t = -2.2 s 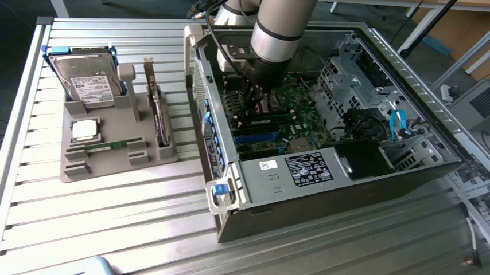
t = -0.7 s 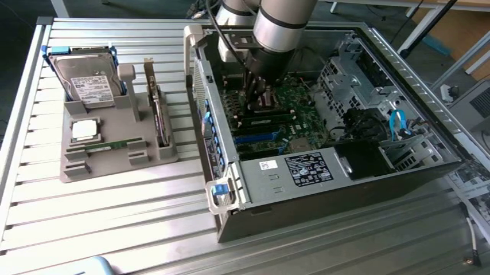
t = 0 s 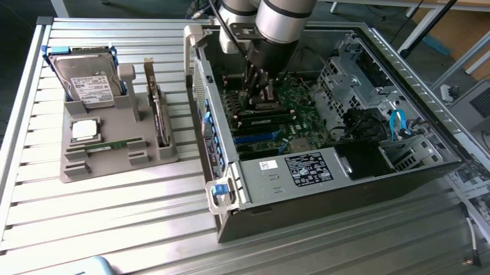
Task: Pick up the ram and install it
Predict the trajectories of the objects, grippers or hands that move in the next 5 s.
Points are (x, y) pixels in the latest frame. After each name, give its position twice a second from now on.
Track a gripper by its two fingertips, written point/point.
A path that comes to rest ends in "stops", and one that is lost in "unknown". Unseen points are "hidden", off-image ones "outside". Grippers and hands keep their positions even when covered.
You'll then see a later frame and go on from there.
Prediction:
black robot gripper: (250, 108)/(250, 106) (251, 107)/(251, 105) (251, 105)/(251, 102) (252, 103)/(252, 100) (252, 101)/(252, 99) (253, 99)/(253, 97) (254, 99)/(254, 96) (254, 99)/(254, 96) (257, 98)/(257, 96) (260, 98)/(260, 95) (263, 98)/(263, 95)

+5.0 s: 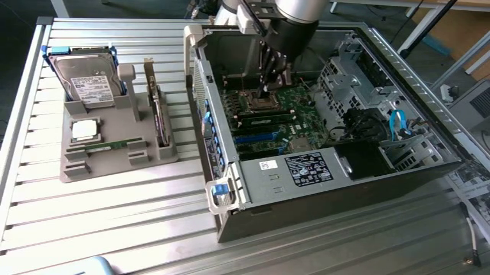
black robot gripper: (263, 98)/(263, 95) (264, 98)/(264, 95) (265, 98)/(265, 95) (266, 98)/(266, 95) (266, 98)/(266, 95) (270, 97)/(270, 95) (274, 97)/(274, 95) (277, 97)/(277, 94) (281, 96)/(281, 94) (282, 95)/(282, 92) (283, 93)/(283, 91)

